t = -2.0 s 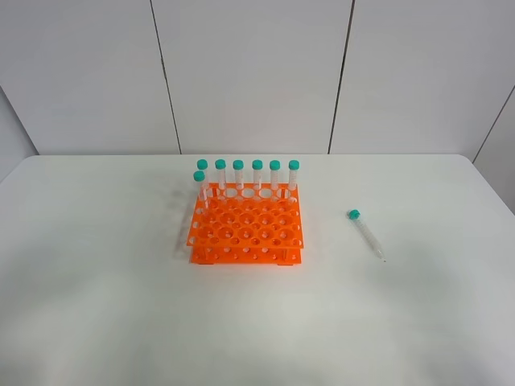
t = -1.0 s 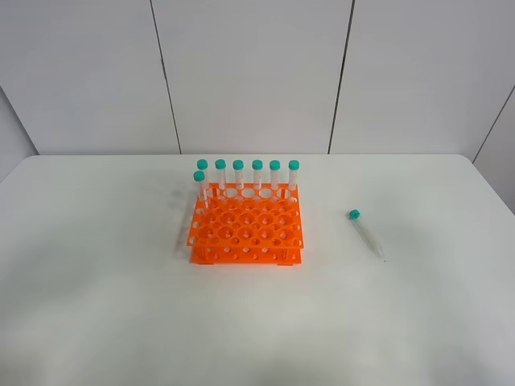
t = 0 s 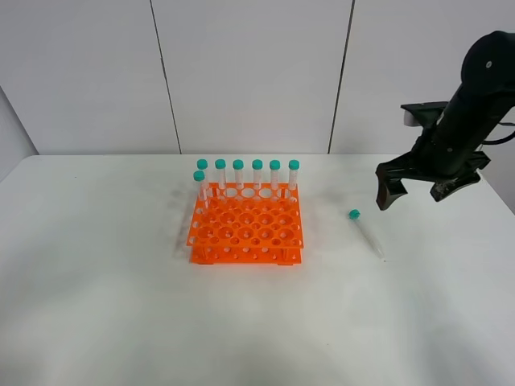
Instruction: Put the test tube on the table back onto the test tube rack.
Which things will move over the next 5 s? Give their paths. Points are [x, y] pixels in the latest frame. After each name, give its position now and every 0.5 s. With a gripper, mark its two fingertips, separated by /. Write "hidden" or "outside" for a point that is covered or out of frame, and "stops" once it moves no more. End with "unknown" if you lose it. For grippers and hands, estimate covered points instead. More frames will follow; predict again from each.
clear test tube with green cap: [367, 233] [367, 233] [367, 233] [367, 233] [367, 233] [367, 233] [367, 233] [367, 217] [366, 181] [366, 150] [377, 165]
right gripper: [381, 209]/[436, 200] [365, 224]/[415, 216] [356, 232]/[403, 226] [355, 243]/[400, 237] [364, 247]/[391, 243] [368, 245]/[387, 242] [368, 245]/[386, 243] [369, 232]/[383, 229] [367, 197]/[379, 195] [367, 169]/[377, 168] [379, 185]/[390, 197]

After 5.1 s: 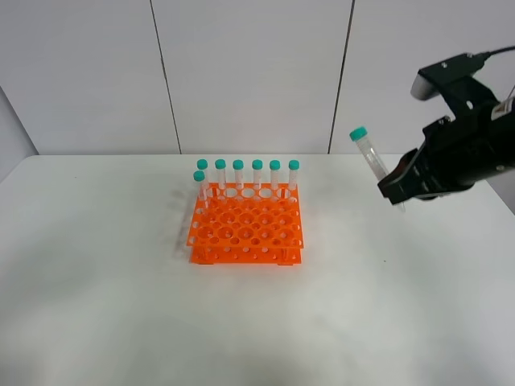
clear test tube with green cap: [379, 167] [350, 173] [319, 191] [316, 196] [311, 200] [291, 199] stops
left gripper: outside outside outside outside outside [136, 132]/[95, 161] [229, 133]/[197, 172] [281, 158]/[244, 186] [285, 147]/[249, 174] [283, 148]/[253, 173] [283, 149]/[258, 172]
right gripper: [381, 187]/[393, 201] [352, 196]/[379, 217] [323, 212]/[348, 236] [322, 217]/[344, 240] [317, 220]/[337, 245] [295, 221]/[315, 251] [295, 219]/[314, 249] stops

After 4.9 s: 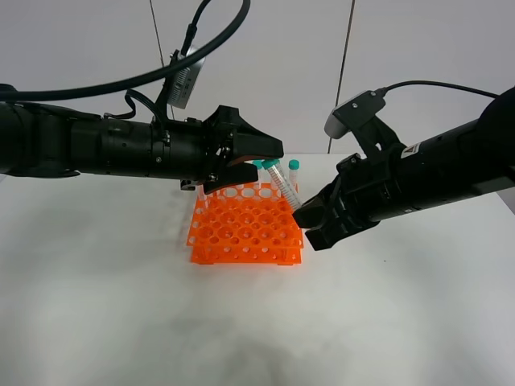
left gripper: [282, 150]/[257, 173] [283, 146]/[259, 170] [285, 146]/[262, 168] [290, 153]/[269, 171] stops
right gripper: [295, 217]/[314, 246] [295, 217]/[314, 246] [295, 217]/[314, 246] [295, 217]/[314, 246] [295, 217]/[314, 246] [281, 227]/[322, 248] [333, 213]/[388, 220] [400, 192]/[465, 186] [435, 218]/[498, 218] [475, 310]/[513, 310] outside

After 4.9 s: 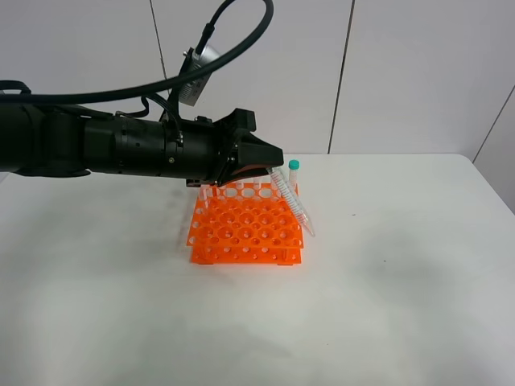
clear test tube with green cap: [291, 196] [291, 196] [277, 195] [255, 190] [249, 161] [240, 152] [223, 171] [220, 168] [219, 164] [219, 169] [220, 175]
left gripper: [282, 157]/[269, 169] [282, 157]/[269, 169] [273, 159]/[260, 168] [259, 162]/[246, 164] [263, 152]/[253, 140] [261, 158]/[252, 132] [241, 180]/[233, 153] [238, 170]/[228, 149] [238, 160]/[226, 144] [239, 166]/[228, 149] [240, 172]/[229, 153]

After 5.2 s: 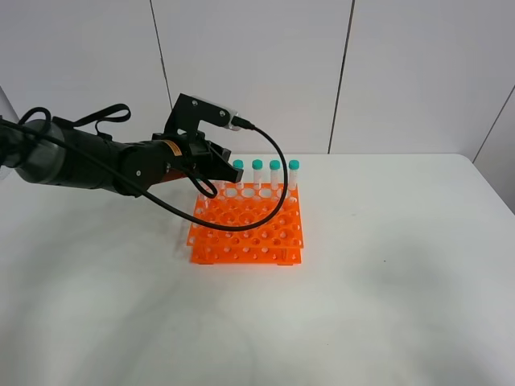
clear test tube with green cap: [220, 177] [220, 183] [220, 177] [220, 178] [221, 182] [221, 185] [221, 189] [222, 192] stops
left gripper: [241, 175]/[229, 155] [240, 181]/[229, 162] [239, 174]/[229, 157] [241, 174]/[229, 158] [241, 178]/[230, 162] [242, 182]/[230, 166] [242, 186]/[231, 170] [243, 190]/[231, 174] [243, 191]/[231, 175] [240, 190]/[229, 173] [223, 181]/[219, 163]

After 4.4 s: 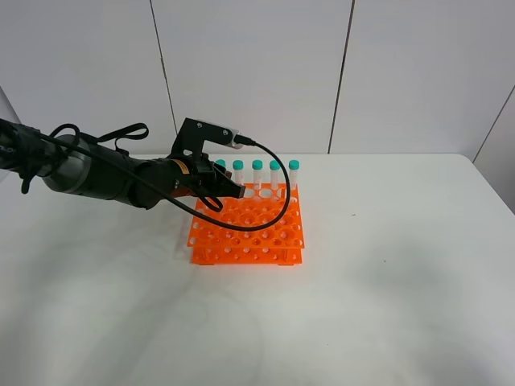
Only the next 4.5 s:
left gripper: [243, 191]/[231, 175] [227, 183]/[221, 165] [210, 175]/[211, 154] [188, 173]/[183, 154] [143, 199]/[92, 197] [92, 231]/[36, 235] [35, 277]/[0, 280] outside outside outside

